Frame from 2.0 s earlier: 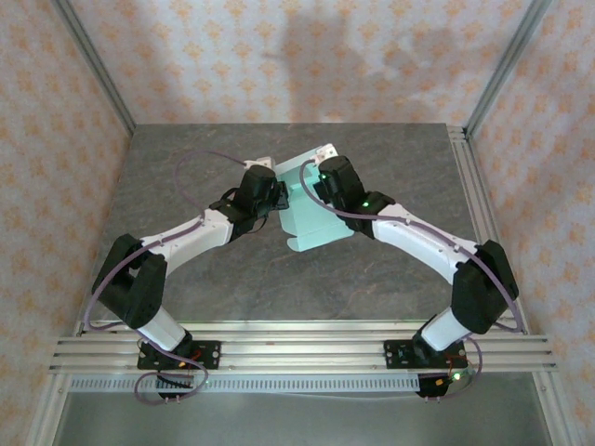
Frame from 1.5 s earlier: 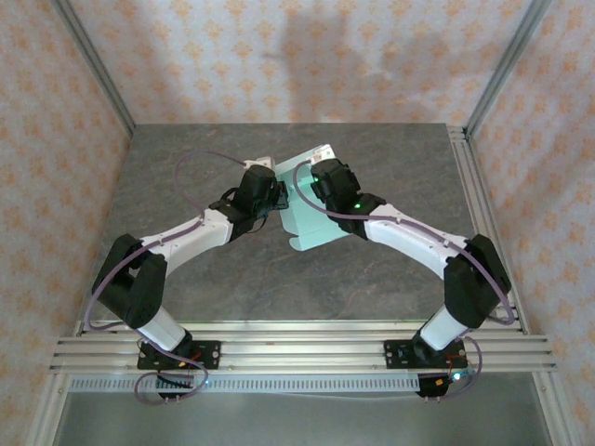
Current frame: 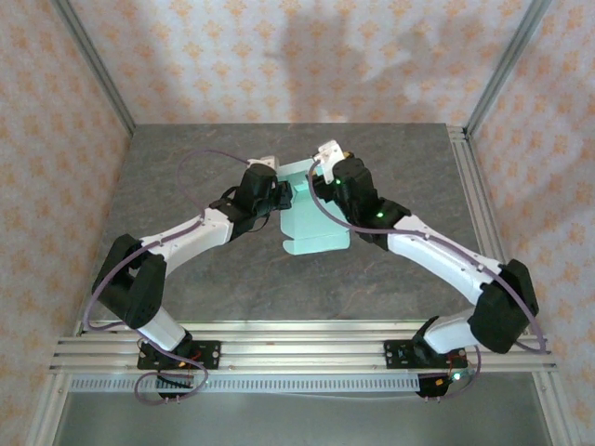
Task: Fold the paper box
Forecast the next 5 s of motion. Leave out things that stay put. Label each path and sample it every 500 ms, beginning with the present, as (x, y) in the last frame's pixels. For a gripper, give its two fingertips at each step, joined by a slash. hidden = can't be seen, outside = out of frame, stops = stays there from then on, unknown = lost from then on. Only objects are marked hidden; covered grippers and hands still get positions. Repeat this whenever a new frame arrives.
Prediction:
mint green paper box: (313, 204) (314, 204) (314, 204) (314, 203) (314, 203) (314, 201) (315, 199) (311, 195) (305, 189) (301, 190) (300, 201)
robot's left gripper: (287, 189)/(288, 188) (287, 187)/(288, 187) (285, 189)/(286, 189) (284, 191)/(285, 191) (284, 191)/(285, 190) (283, 190)/(284, 190) (284, 190)/(285, 190) (284, 190)/(285, 189) (274, 190)/(275, 189) (276, 213)/(277, 212) (284, 230)/(284, 229)
robot's right gripper: (315, 170)/(337, 158) (319, 173)/(341, 159) (327, 164)/(341, 157) (328, 157)/(329, 157) (326, 160)/(333, 157) (327, 168)/(342, 162) (337, 172)/(342, 170) (333, 173)/(348, 167) (336, 171)/(364, 162) (345, 182)/(373, 176) (350, 185)/(377, 179)

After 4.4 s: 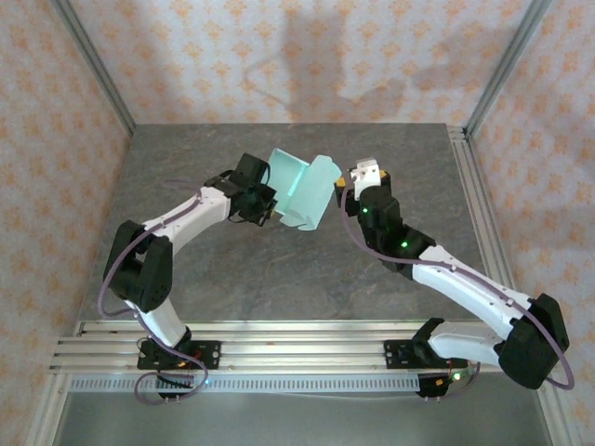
mint green paper box: (301, 189) (301, 199) (294, 204) (294, 204) (294, 204) (302, 204) (317, 201) stops
robot's left gripper: (272, 209)/(273, 208) (283, 229)/(283, 228) (284, 240)/(289, 217) (250, 232)/(269, 205) (241, 213)/(263, 195) (266, 218)/(282, 196) (296, 235)/(315, 214) (311, 246)/(334, 228) (267, 198)/(289, 194) (273, 199)/(291, 202) (286, 217)/(302, 215)
robot's right gripper: (345, 179)/(372, 173) (349, 185)/(376, 179) (351, 183)/(378, 178) (348, 186)/(377, 180) (348, 187)/(377, 181) (347, 189)/(376, 182) (361, 182)/(388, 181) (367, 185)/(394, 186) (363, 191)/(389, 193) stops

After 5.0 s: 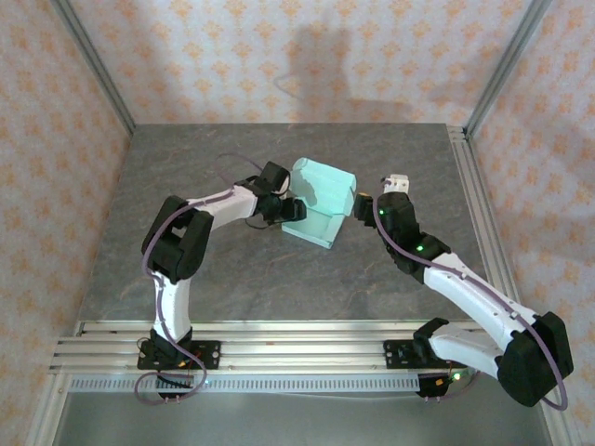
mint green paper box: (320, 202) (326, 203) (326, 203) (326, 203) (325, 201) (326, 194) (324, 181) (319, 185) (313, 190) (309, 191) (306, 192)
robot's left gripper: (286, 218)/(303, 215) (300, 216)/(316, 211) (273, 214)/(290, 208) (267, 218)/(284, 213) (266, 219)/(284, 214) (254, 226)/(272, 220) (258, 225)/(272, 213) (305, 209)/(315, 202) (307, 208)/(315, 200) (303, 207)/(311, 198) (300, 208)/(308, 199)
robot's right gripper: (364, 195)/(389, 198) (360, 200)/(382, 202) (351, 214)/(362, 215) (349, 221)/(355, 221) (348, 220)/(352, 220) (350, 222)/(352, 222) (344, 200)/(346, 200) (324, 200)/(326, 200) (322, 199)/(324, 198) (319, 194)/(321, 194) (325, 194)/(326, 193)

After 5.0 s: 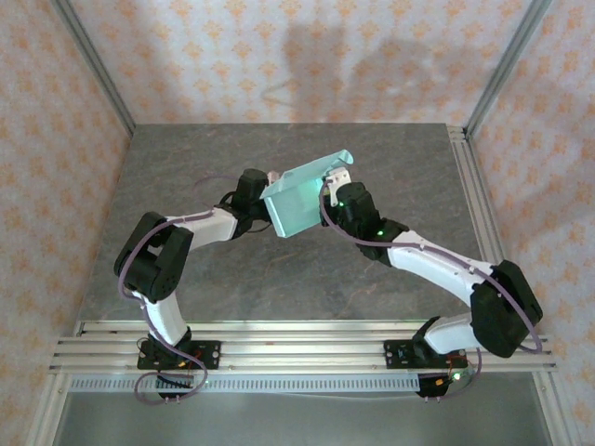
mint green paper box: (306, 192) (312, 197) (310, 212) (310, 205) stops
robot's left gripper: (299, 208)/(308, 199) (268, 224)/(277, 214) (246, 220)/(256, 210) (240, 221)/(253, 211) (236, 206)/(252, 200) (253, 168)/(266, 173) (275, 172)/(280, 177) (273, 176)/(281, 186) (267, 178)/(279, 191) (256, 182)/(279, 201) (254, 180)/(279, 198)
robot's right gripper: (325, 194)/(326, 193) (339, 204)/(339, 204) (335, 220)/(336, 220) (331, 219)/(342, 217) (336, 197)/(355, 196) (344, 198)/(363, 195) (346, 203)/(365, 200) (347, 204)/(366, 201) (354, 186)/(375, 181) (348, 184)/(359, 178) (346, 190)/(351, 187)

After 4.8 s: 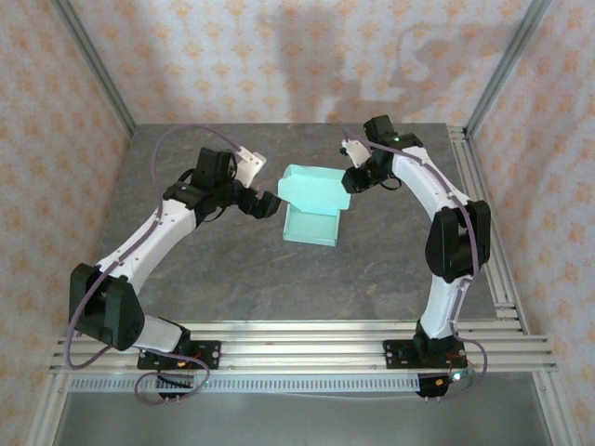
robot's left gripper: (254, 181)/(279, 199) (253, 181)/(278, 198) (252, 180)/(277, 197) (259, 173)/(280, 189) (270, 176)/(285, 187) (273, 185)/(282, 191) (276, 189)/(282, 194) (278, 189)/(283, 193) (281, 189)/(282, 191) (283, 189)/(283, 189) (286, 183)/(286, 183)
robot's right gripper: (347, 188)/(352, 185) (346, 189)/(350, 188) (347, 190)/(347, 190) (346, 193)/(346, 193) (346, 194)/(346, 193) (346, 194)/(346, 194) (346, 195)/(347, 195) (347, 196)/(347, 196) (347, 196)/(347, 196) (346, 196)/(347, 196) (347, 187)/(347, 187)

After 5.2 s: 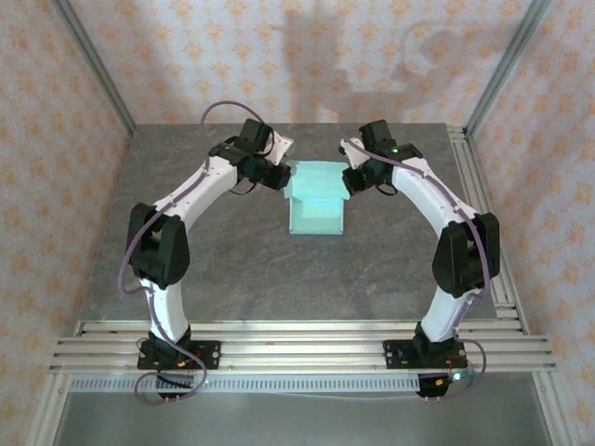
mint green paper box: (317, 196) (316, 193) (322, 192) (323, 195) (323, 199) (324, 201) (326, 203) (329, 206) stops
robot's left gripper: (287, 179)/(288, 179) (292, 175)/(292, 175) (299, 174)/(300, 174) (302, 179)/(302, 179) (302, 182)/(302, 182) (301, 191)/(302, 191) (304, 193)/(305, 193) (306, 193)/(306, 193) (303, 198)/(310, 199) (281, 208)/(302, 210) (257, 194)/(282, 191)
robot's right gripper: (347, 183)/(347, 183) (345, 182)/(345, 182) (349, 182)/(349, 182) (349, 187)/(350, 187) (348, 195)/(348, 195) (348, 199)/(348, 199) (333, 197)/(356, 199) (347, 196)/(379, 198) (347, 174)/(379, 179) (342, 191)/(371, 197) (340, 203)/(367, 206)

